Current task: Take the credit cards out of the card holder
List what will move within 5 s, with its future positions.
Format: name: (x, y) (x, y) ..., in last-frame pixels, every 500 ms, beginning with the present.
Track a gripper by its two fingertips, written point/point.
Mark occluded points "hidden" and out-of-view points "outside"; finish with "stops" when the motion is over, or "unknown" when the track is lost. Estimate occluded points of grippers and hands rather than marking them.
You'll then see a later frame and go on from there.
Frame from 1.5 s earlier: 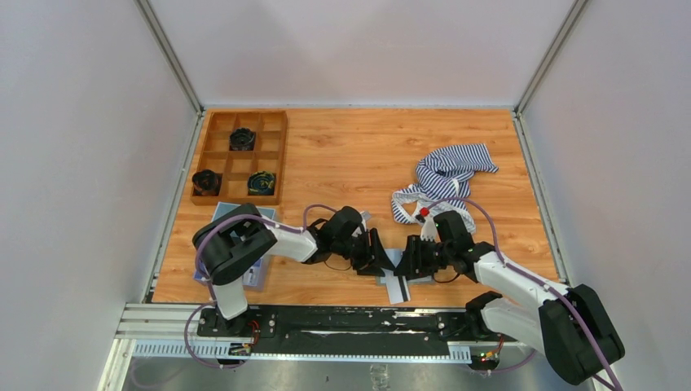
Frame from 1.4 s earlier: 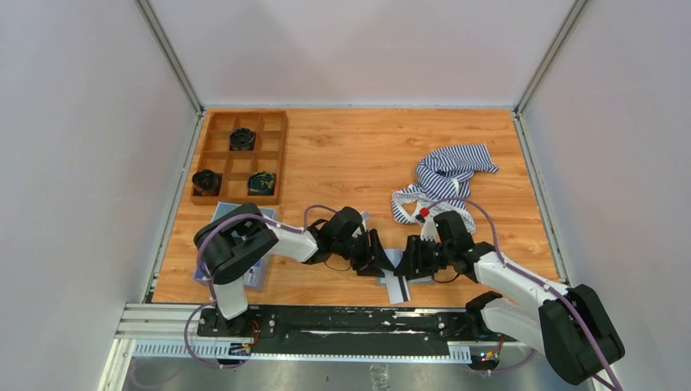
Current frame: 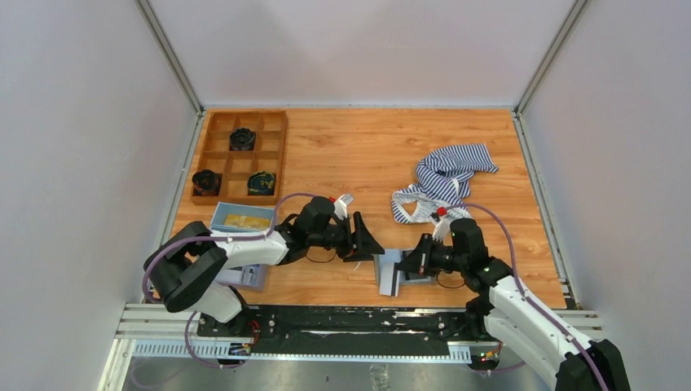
white credit card with black stripe: (390, 279) (384, 272) (379, 264) (375, 262) (344, 236) (308, 211) hidden hidden (234, 264) (230, 268) (228, 271)
robot's left gripper: (374, 258)/(384, 251) (368, 271)/(378, 267) (372, 267)/(379, 265) (377, 263)/(377, 263) (355, 242)/(355, 242) (269, 220)/(269, 220) (239, 245)/(239, 245) (233, 265)/(233, 265) (238, 267)/(238, 267) (234, 281)/(242, 269) (224, 244)/(236, 229)
robot's right gripper: (397, 266)/(397, 266) (393, 258)/(393, 258) (387, 251)/(387, 251) (386, 249)/(386, 250) (398, 233)/(408, 237) (403, 240)/(416, 244) (403, 241)/(416, 245) (403, 243)/(415, 247) (403, 245)/(414, 249) (402, 247)/(414, 250) (407, 236)/(423, 239)

